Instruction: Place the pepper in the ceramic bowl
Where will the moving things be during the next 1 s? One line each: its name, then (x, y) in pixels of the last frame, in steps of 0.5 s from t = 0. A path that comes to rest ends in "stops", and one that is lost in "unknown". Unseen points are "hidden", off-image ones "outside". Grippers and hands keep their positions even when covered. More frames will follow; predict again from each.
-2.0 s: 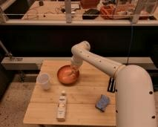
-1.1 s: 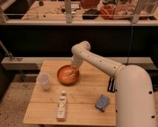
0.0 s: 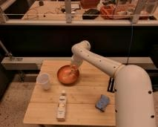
red chili pepper: (74, 67) (74, 67) (69, 73)

